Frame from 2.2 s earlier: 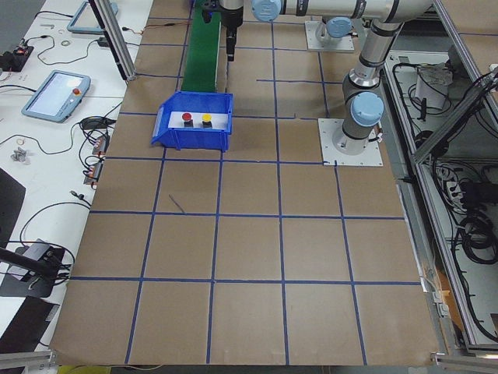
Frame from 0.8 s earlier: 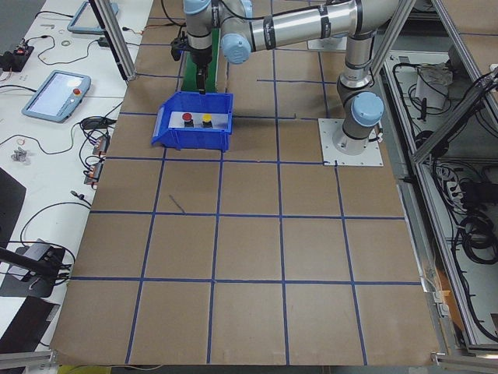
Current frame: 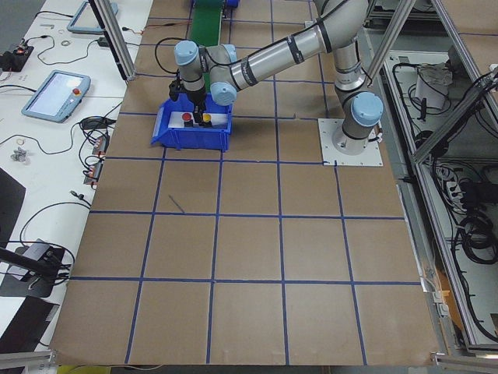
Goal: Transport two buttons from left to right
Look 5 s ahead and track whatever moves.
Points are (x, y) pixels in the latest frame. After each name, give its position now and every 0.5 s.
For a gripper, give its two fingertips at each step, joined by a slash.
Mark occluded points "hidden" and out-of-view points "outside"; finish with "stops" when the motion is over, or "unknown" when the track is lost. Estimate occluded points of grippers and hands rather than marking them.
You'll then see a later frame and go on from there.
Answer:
yellow push button: (207, 121) (207, 121) (203, 109) (198, 95) (202, 75) (202, 76) (201, 80) (201, 82) (201, 81) stops
robot's left gripper: (202, 124)/(204, 110) (205, 126)/(207, 115) (202, 120)/(204, 113) (195, 96)/(197, 89) (199, 76)/(200, 70) (200, 83)/(201, 77) (199, 87)/(201, 81) (198, 86)/(201, 77) (206, 72)/(210, 58) (230, 66)/(233, 51) (237, 67)/(240, 53)

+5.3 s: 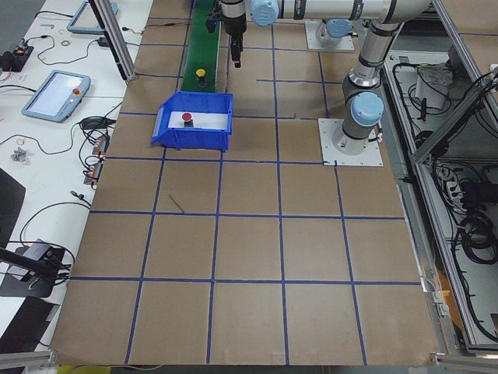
red push button: (188, 120) (188, 120) (188, 120) (188, 120) (188, 120) (188, 120) (188, 120) (188, 120) (187, 114) (190, 106) (201, 92)
robot's left gripper: (238, 67)/(240, 53) (239, 67)/(241, 53) (233, 67)/(236, 53) (206, 88)/(209, 72) (193, 113)/(198, 97) (189, 123)/(193, 106) (189, 128)/(192, 112) (188, 126)/(190, 116) (187, 123)/(189, 117) (193, 102)/(194, 96) (217, 82)/(218, 75)

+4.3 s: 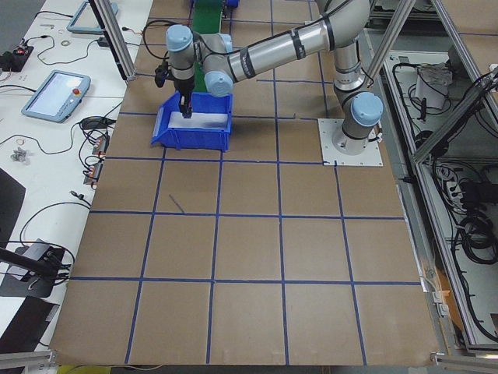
yellow push button: hidden hidden hidden (204, 55) (204, 53) (204, 52) hidden hidden hidden hidden (205, 44)
red push button: (186, 110) (197, 96) (208, 83) (219, 69) (212, 65) (198, 70) (198, 75) (201, 79) stops
robot's left gripper: (188, 111)/(189, 105) (211, 85)/(213, 78) (221, 80)/(222, 74) (221, 76)/(222, 69) (215, 66)/(216, 60) (198, 74)/(199, 68) (201, 82)/(202, 77) (203, 86)/(204, 80) (202, 86)/(203, 78) (208, 69)/(211, 55) (236, 56)/(238, 41)

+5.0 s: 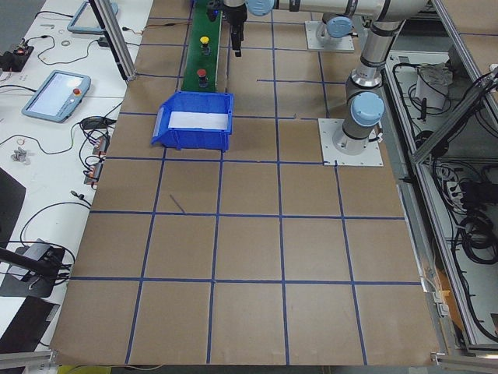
yellow push button: (205, 44) (205, 43) (205, 41) (205, 39) (205, 38) (206, 36) (206, 35) (206, 33) (206, 32) stops
red push button: (202, 76) (202, 75) (202, 73) (202, 71) (203, 69) (203, 67) (203, 66) (203, 64) (204, 62) stops

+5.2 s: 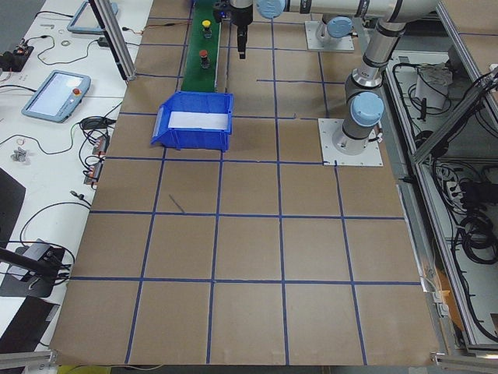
yellow push button: (207, 28) (207, 26) (207, 24) (207, 23) (208, 22) (208, 20) (208, 19) (208, 17) hidden hidden hidden
red push button: (204, 58) (204, 56) (205, 53) (205, 52) (205, 51) (205, 49) (205, 46) (205, 44) (206, 43) stops
robot's right gripper: outside outside outside (217, 3)/outside (208, 14)/(209, 5) (207, 15)/(208, 5) (208, 16)/(209, 6) (209, 19)/(209, 10) (208, 14)/(208, 10) outside outside

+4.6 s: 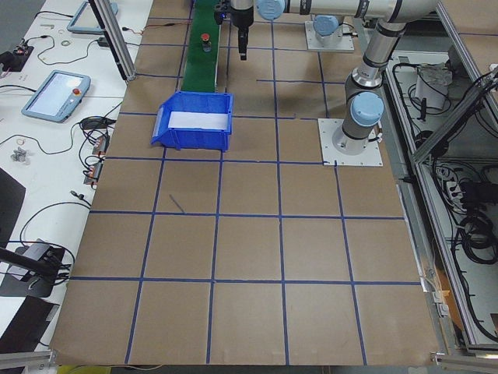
red push button: (206, 41) (206, 39) (206, 37) (206, 35) (207, 34) (207, 32) (207, 31) (208, 29) (208, 27) stops
robot's right gripper: outside outside outside outside outside outside outside outside outside (221, 2)/outside (219, 1)/outside

